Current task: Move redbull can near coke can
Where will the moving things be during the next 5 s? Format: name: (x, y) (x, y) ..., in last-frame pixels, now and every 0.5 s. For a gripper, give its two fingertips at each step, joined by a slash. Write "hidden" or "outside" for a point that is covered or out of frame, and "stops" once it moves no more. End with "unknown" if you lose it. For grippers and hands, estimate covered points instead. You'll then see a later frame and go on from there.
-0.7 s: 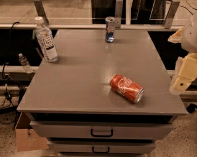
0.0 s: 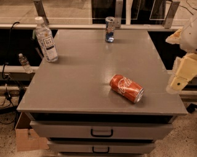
robot gripper: (171, 91)/(167, 41) (154, 77)/(158, 33) (140, 59)/(150, 22) (137, 52)/(148, 18) (125, 48)/(139, 17) (111, 45)/(126, 19) (106, 42)/(121, 20) (105, 39)/(119, 21) (102, 36)/(114, 20) (100, 33)/(110, 20) (100, 31)/(107, 22)

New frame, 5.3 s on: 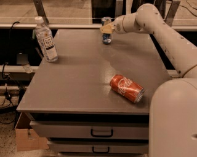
Red Bull can: (106, 30) (106, 29) (104, 30) (108, 39) (112, 47) (113, 54) (114, 59) (114, 61) stops
red Coke can: (127, 88) (127, 88) (127, 88) (127, 88) (127, 88) (127, 88) (127, 88) (127, 88) (127, 88) (131, 91) (130, 92)
robot gripper: (101, 30)/(105, 24) (101, 28)/(105, 22) (99, 30)/(104, 23) (103, 40)/(109, 31) (106, 49)/(112, 40) (108, 57)/(115, 47) (109, 63)/(115, 52) (109, 66)/(116, 52) (110, 75)/(118, 47) (122, 73)/(128, 42) (137, 61)/(147, 35)

